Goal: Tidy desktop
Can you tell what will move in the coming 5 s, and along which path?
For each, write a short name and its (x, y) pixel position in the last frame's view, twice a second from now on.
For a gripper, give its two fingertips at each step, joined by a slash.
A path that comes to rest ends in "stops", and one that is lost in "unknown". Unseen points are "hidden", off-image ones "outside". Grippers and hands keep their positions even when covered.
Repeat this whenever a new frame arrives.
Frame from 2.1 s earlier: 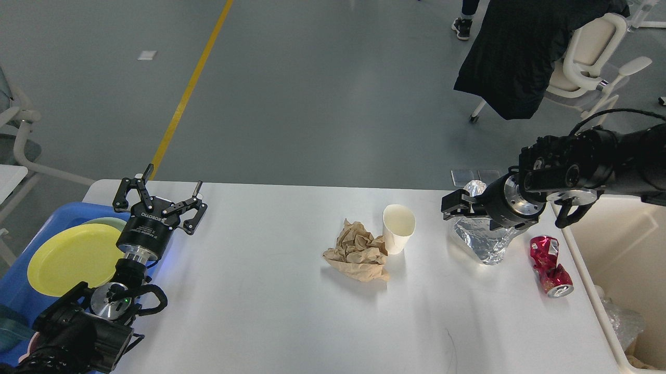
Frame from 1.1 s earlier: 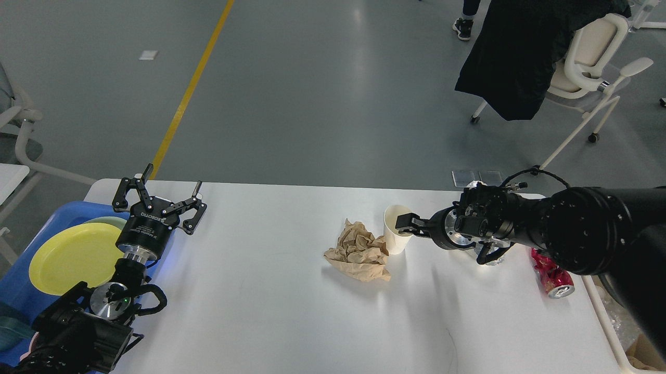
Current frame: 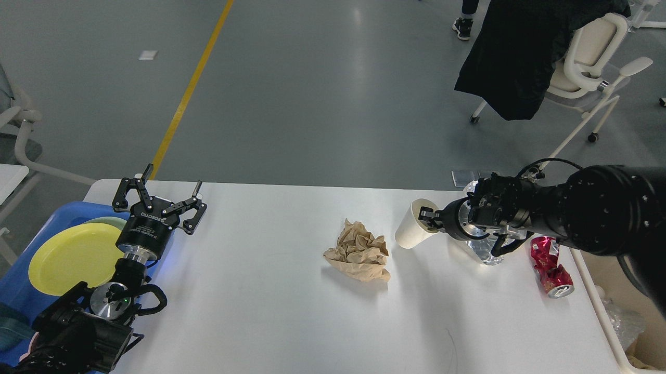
white paper cup: (416, 223) (457, 196) (489, 188) (548, 186) (647, 196) hidden (626, 285) hidden hidden hidden hidden
robot's right gripper: (431, 224)/(431, 224) (480, 187)/(480, 187) (487, 177)/(487, 177) (560, 178)/(560, 178) outside outside outside outside (646, 174)/outside (521, 123)/(553, 148) (438, 207)/(479, 225)

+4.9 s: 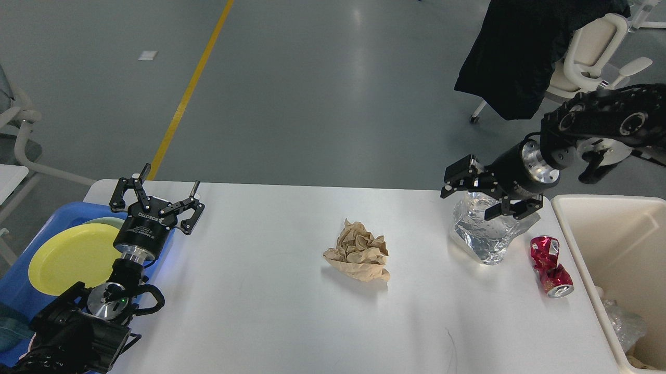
crumpled silver foil: (490, 223) (490, 223) (490, 223) (486, 222) (479, 222) (483, 209) (461, 190) (462, 173) (578, 212) (662, 243) (649, 296)
robot's right gripper: (455, 169)/(493, 189) (461, 216)/(498, 235) (447, 227)/(484, 231) (448, 246)/(467, 243) (461, 250)/(461, 250) (466, 234)/(466, 234) (465, 170)/(465, 170) (436, 162)/(436, 162) (625, 178)/(625, 178) (644, 230)/outside (639, 234)/outside

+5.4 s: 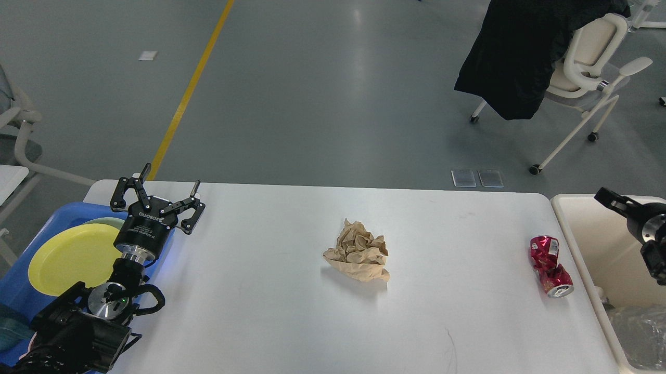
crushed red can: (551, 266) (551, 266) (551, 266) (551, 266) (551, 267) (552, 268) (555, 260) (560, 245) (509, 200) (516, 190) (597, 235)
robot's right gripper: (609, 187)/(651, 207) (521, 125)/(554, 147) (429, 194)/(468, 209) (512, 217)/(552, 231) (535, 243)/(576, 253) (534, 265)/(558, 270) (555, 275)/(555, 275) (560, 267)/(560, 267) (502, 194)/(502, 194) (459, 193)/(459, 193) (593, 240)/(593, 240)

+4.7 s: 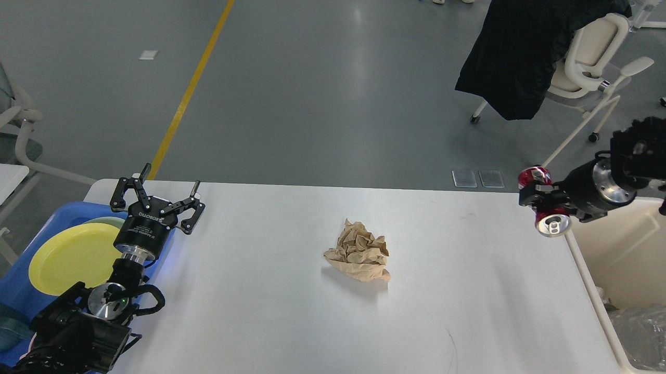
crushed red can: (544, 201) (620, 257) (612, 302) hidden hidden hidden hidden hidden hidden hidden hidden
crumpled brown paper: (358, 252) (358, 252) (358, 252) (358, 252) (358, 252) (358, 252) (358, 252) (355, 249) (354, 243) (369, 229) (438, 177)
robot's right gripper: (515, 199)/(515, 199) (622, 263)/(622, 263) (607, 271)/(653, 290) (603, 241)/(647, 260) (515, 128)/(550, 146) (410, 213)/(452, 223) (397, 229)/(435, 240) (363, 251)/(399, 262) (360, 260)/(360, 260) (372, 245)/(372, 245) (445, 184)/(445, 184)

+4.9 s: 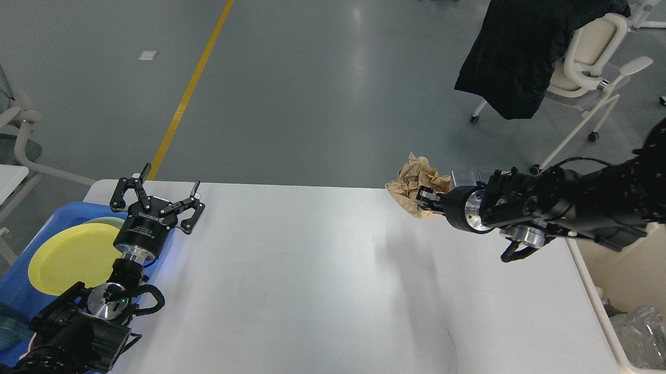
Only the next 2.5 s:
crumpled brown paper: (418, 186) (499, 149) hidden (660, 213) hidden hidden
robot's right gripper: (424, 198)/(424, 198) (498, 151)/(498, 151) outside outside outside (618, 145)/(656, 169)

